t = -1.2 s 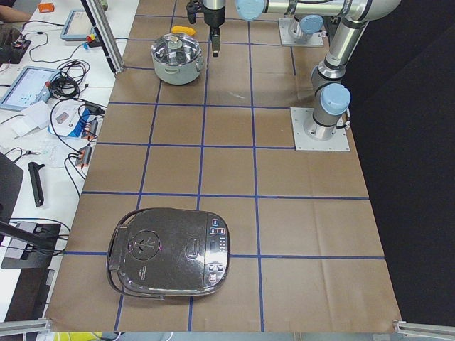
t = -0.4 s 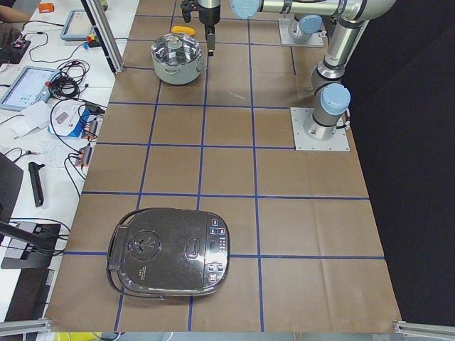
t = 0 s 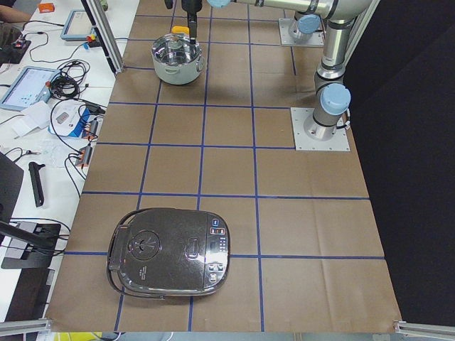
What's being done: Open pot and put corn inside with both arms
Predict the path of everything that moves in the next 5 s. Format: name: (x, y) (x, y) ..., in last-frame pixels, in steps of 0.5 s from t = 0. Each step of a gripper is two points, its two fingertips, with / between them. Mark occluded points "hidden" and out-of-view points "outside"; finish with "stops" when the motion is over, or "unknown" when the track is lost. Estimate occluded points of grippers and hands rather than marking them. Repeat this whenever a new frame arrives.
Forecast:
glass pot lid: (176, 48) (176, 48) (176, 48) (173, 49) (170, 50) (167, 50) (166, 69) (166, 94) (166, 119) (168, 124) (168, 124)
yellow corn cob: (183, 31) (183, 31) (183, 31) hidden hidden hidden hidden hidden (177, 56) stops
left gripper: (193, 44)/(193, 38) (183, 43)/(184, 37) (173, 42)/(174, 36) (169, 42)/(169, 37) (167, 43)/(167, 38) (165, 44)/(165, 40) (164, 63)/(164, 59) (164, 89)/(164, 85) (164, 115)/(164, 110) (166, 113)/(167, 107) (174, 101)/(175, 94)
right gripper: outside outside (180, 32)/(181, 27) (179, 28)/(180, 23) (179, 22)/(179, 18) (178, 16)/(178, 13) (177, 26)/(177, 22) (176, 41)/(176, 37) (175, 56)/(176, 52) (178, 50)/(178, 45) (180, 42)/(181, 36)

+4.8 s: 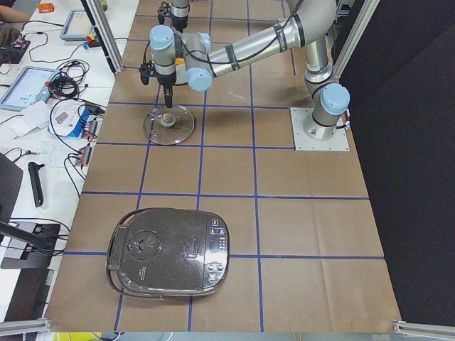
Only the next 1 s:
left gripper: (168, 108)/(169, 101) (185, 86)/(186, 79) (202, 64)/(203, 58)

